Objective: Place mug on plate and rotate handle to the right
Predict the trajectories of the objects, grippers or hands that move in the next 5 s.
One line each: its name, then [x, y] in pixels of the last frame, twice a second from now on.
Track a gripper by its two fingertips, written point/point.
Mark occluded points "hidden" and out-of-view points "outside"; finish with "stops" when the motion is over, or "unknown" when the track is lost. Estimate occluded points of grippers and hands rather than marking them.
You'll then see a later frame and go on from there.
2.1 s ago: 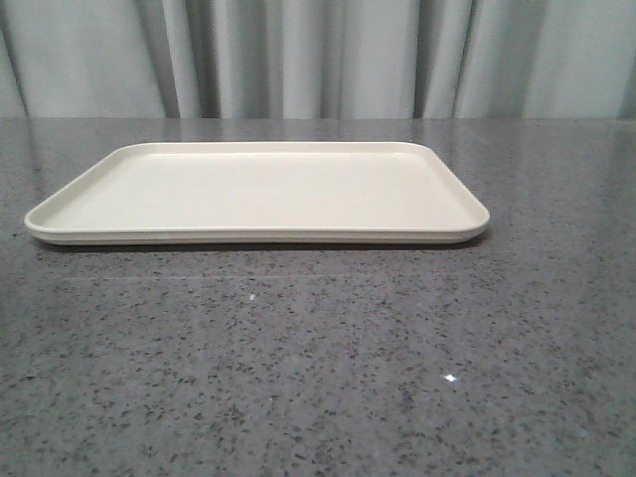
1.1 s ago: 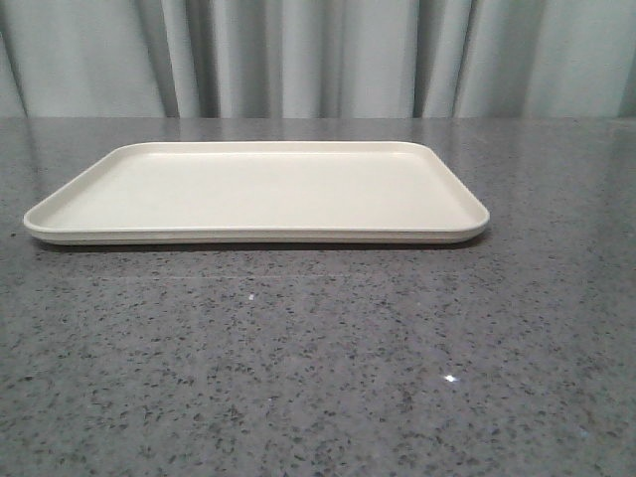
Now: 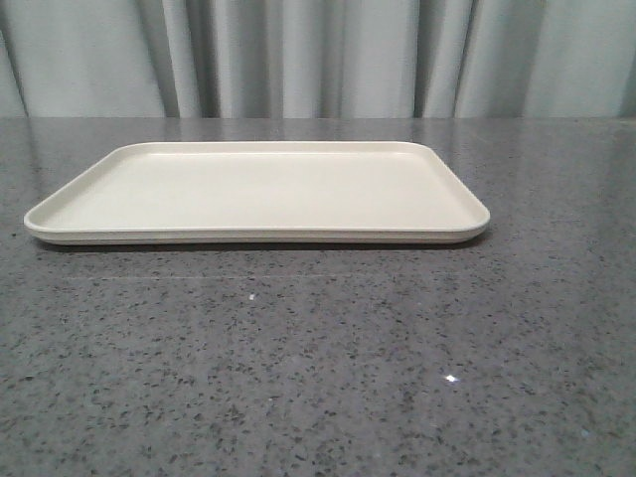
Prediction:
white smiley mug with black handle: hidden hidden hidden hidden hidden [147, 5] [207, 64] [281, 137] [281, 137] [280, 140] [279, 142]

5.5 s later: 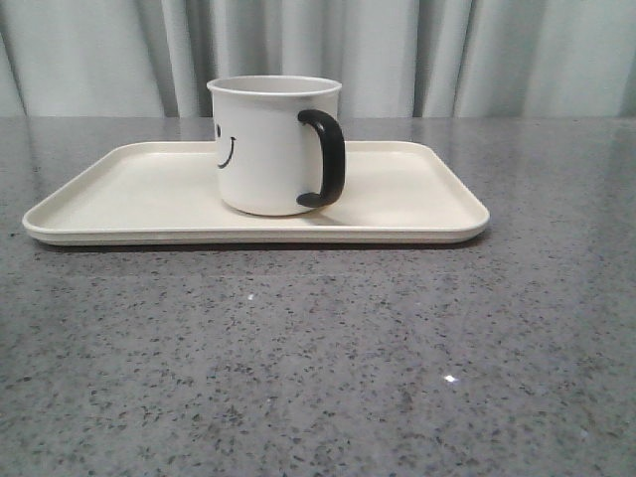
white smiley mug with black handle: [277, 145] [277, 145] [277, 145] [277, 145] [277, 145] [277, 145] [282, 144] [295, 97] [296, 17] [291, 43] [283, 90]
right gripper: outside outside outside outside outside [309, 77]/[350, 77] [308, 104]/[343, 104] [323, 104]/[337, 102] outside outside [262, 78]/[274, 72]

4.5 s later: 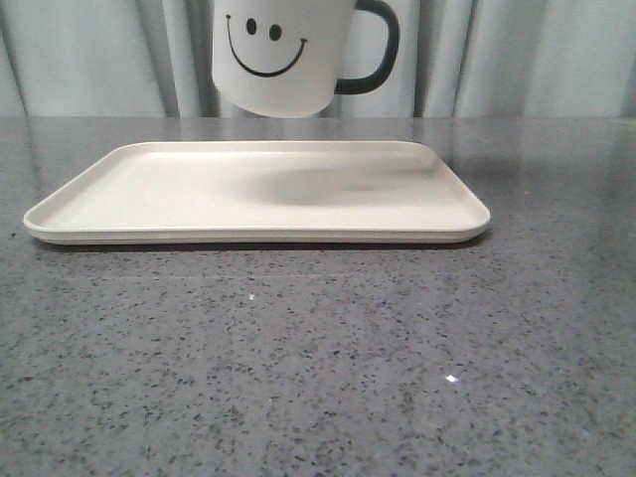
white smiley mug with black handle: [291, 43] [283, 90] [278, 115] [272, 126] [269, 135] [267, 142] [265, 141] [265, 141] [264, 142] [262, 142] [258, 143]
right gripper: outside [262, 78]/[274, 72] [261, 83]/[273, 77] [256, 94]/[268, 88] [253, 102]/[265, 97] [252, 109]/[264, 103] [250, 108]/[262, 102] [250, 108]/[262, 102] [248, 108]/[261, 102] [245, 108]/[259, 102] [240, 107]/[257, 100]

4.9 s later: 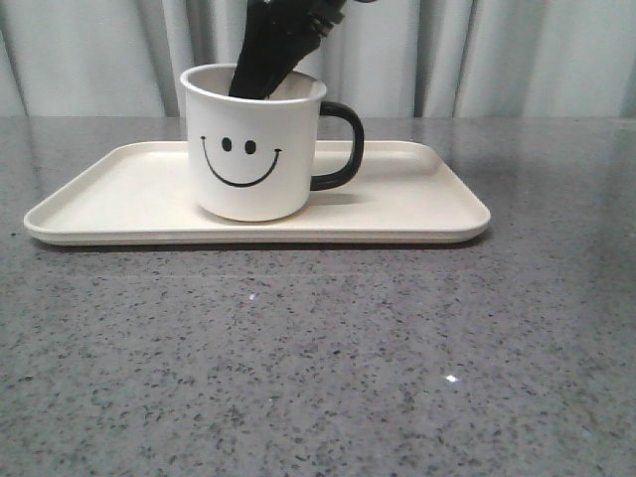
white smiley mug with black handle: [259, 142] [252, 146] [245, 150] stops

